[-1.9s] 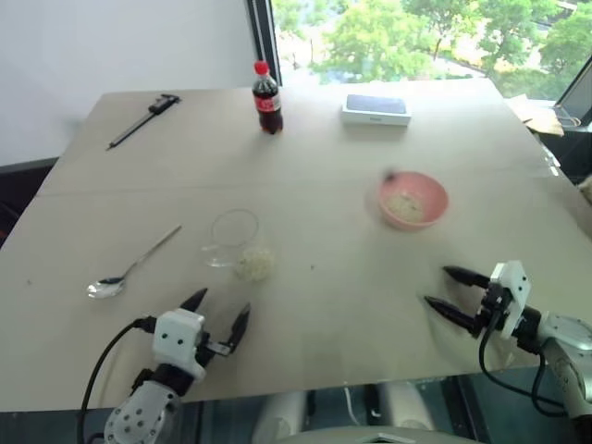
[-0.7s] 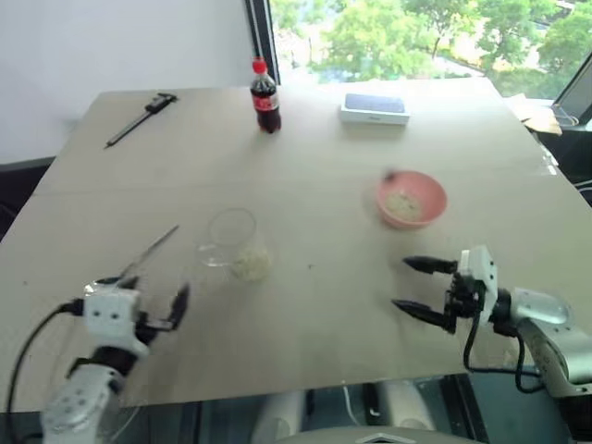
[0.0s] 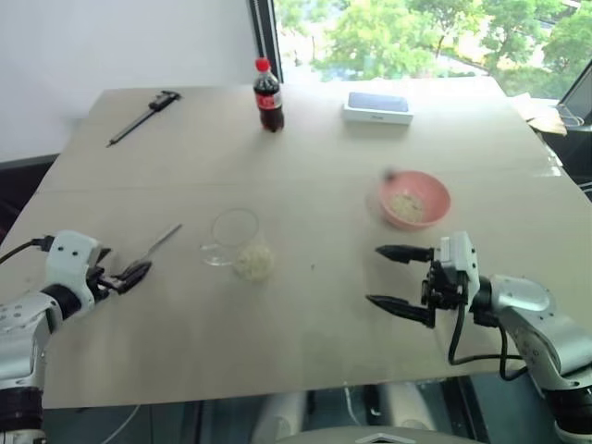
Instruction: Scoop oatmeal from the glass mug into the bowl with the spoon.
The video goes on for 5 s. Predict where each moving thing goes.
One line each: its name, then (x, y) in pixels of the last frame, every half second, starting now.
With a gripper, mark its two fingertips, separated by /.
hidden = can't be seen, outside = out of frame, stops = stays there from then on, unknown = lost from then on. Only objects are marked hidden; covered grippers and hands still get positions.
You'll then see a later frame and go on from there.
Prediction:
metal spoon: (130, 267) (125, 272) (102, 189) (182, 111) (272, 126) (291, 137) (292, 138) (302, 136) (338, 135) (355, 133) (366, 133)
left gripper: (111, 249)/(152, 262) (131, 266)/(134, 269) (105, 186)/(110, 189) (182, 108)/(188, 114) (270, 124)/(274, 130) (288, 135)/(293, 142) (282, 122)/(296, 143) (217, 105)/(240, 126) (143, 195)/(166, 201) (163, 249)/(186, 253) (175, 249)/(196, 257)
right gripper: (365, 296)/(375, 249) (368, 289)/(380, 241) (362, 248)/(378, 208) (338, 145)/(364, 128) (302, 88)/(313, 85) (305, 83)/(310, 81) (307, 85)/(312, 83) (328, 81)/(332, 79) (366, 85)/(371, 83) (383, 84)/(388, 82) (395, 85)/(399, 84)

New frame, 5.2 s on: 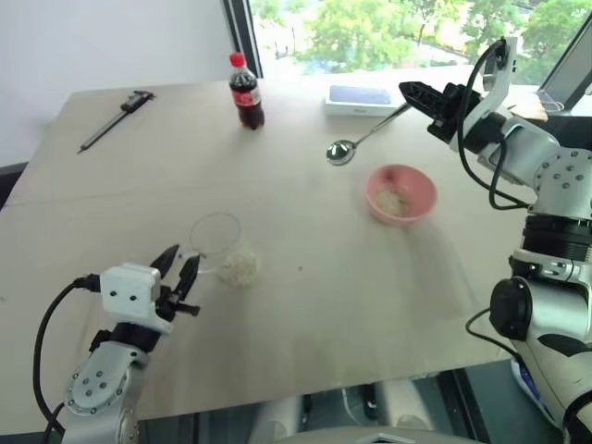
metal spoon: (370, 133) (367, 135) (318, 131) (312, 149) (305, 185) (318, 182) (339, 166) (359, 156) (365, 157) (375, 154) (392, 146)
glass mug: (225, 250) (226, 258) (266, 195) (287, 186) (295, 188) (303, 188) (314, 181) (326, 178) (330, 179) stops
left gripper: (179, 244)/(200, 254) (188, 238)/(194, 241) (235, 168)/(239, 174) (265, 154)/(267, 162) (277, 153)/(277, 161) (284, 153)/(285, 161) (294, 147)/(296, 155) (304, 145)/(306, 152) stops
right gripper: (399, 86)/(403, 84) (397, 85)/(401, 83) (339, 73)/(343, 71) (310, 107)/(313, 104) (296, 158)/(298, 153) (322, 145)/(325, 142) (357, 125)/(360, 122) (389, 116)/(392, 113) (399, 127)/(403, 125) (412, 131)/(415, 128) (432, 120)/(435, 116)

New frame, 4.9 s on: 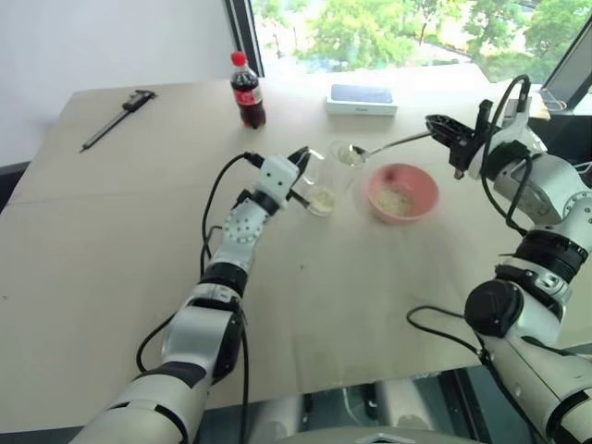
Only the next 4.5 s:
metal spoon: (386, 147) (418, 141) (428, 159) (414, 144) (385, 127) (344, 164) (325, 193) (322, 200) stops
glass mug: (331, 179) (328, 179) (322, 190) (322, 197) (318, 199) (317, 200) (314, 201) stops
left gripper: (307, 146)/(310, 153) (303, 149)/(306, 155) (296, 161)/(298, 169) (295, 171)/(299, 178) (290, 174)/(294, 182) (288, 176)/(292, 184) (286, 180)/(290, 187) (284, 182)/(288, 189) (274, 184)/(294, 195) (219, 246)/(241, 257)
right gripper: (426, 120)/(428, 117) (460, 117)/(462, 114) (455, 124)/(458, 121) (431, 101)/(435, 99) (408, 77)/(411, 74) (357, 113)/(360, 110) (330, 137)/(339, 133) (334, 114)/(358, 105) (338, 116)/(361, 107) (418, 199)/(439, 185)

